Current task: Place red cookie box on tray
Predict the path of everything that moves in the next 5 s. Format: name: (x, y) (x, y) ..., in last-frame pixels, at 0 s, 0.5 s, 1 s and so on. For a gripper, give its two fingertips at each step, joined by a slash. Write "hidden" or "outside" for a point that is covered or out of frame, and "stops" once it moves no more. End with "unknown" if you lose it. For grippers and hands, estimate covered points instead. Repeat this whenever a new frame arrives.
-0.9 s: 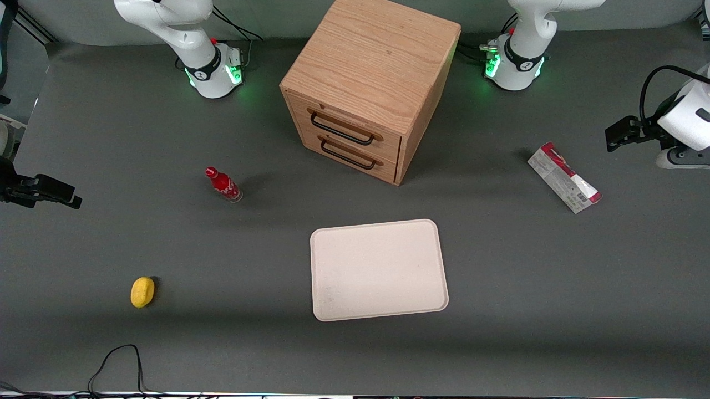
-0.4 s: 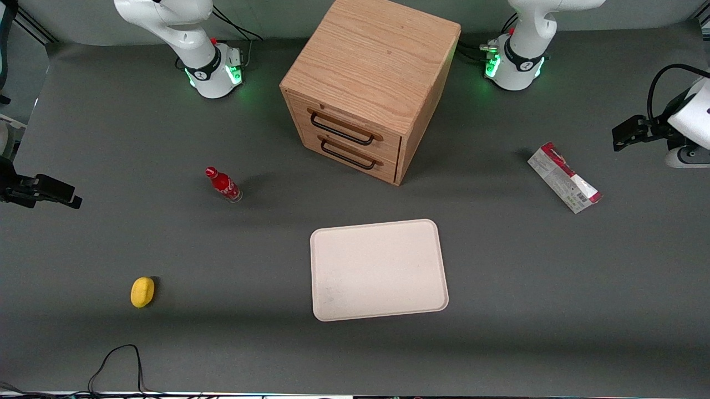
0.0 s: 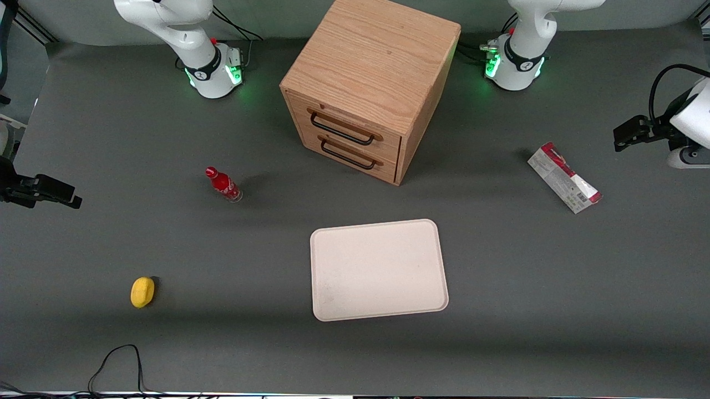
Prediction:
red and white cookie box: (565, 177) (565, 177) (565, 177) (565, 177) (565, 177) (565, 177) (565, 177) (565, 177) (570, 173) (577, 169) (599, 152)
gripper: (618, 147)/(669, 146) (609, 153)/(654, 141) (629, 155)/(666, 130) (653, 138)/(686, 110) (625, 147)/(655, 121) (586, 170)/(610, 148) (565, 179)/(586, 160) (560, 185)/(580, 167) (559, 183)/(571, 172) (563, 178)/(564, 177) (595, 154)/(597, 153)

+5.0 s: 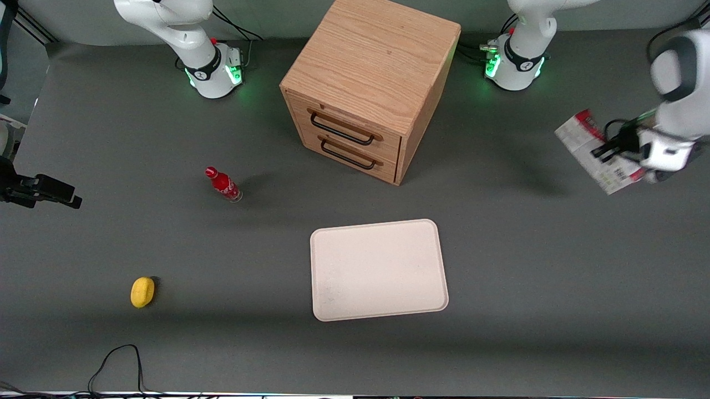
red and white cookie box: (600, 152) (670, 103) (644, 130) (514, 187) (441, 235) (435, 257) (431, 262) stops
gripper: (596, 153)/(598, 152) (669, 108)/(671, 106) (632, 135)/(635, 133) (489, 193)/(491, 193) (442, 238)/(444, 237) (428, 265)/(430, 265) (426, 263)/(429, 263) (420, 265)/(435, 262) (427, 253)/(462, 247) (512, 196)/(553, 191) (596, 154)/(642, 146)

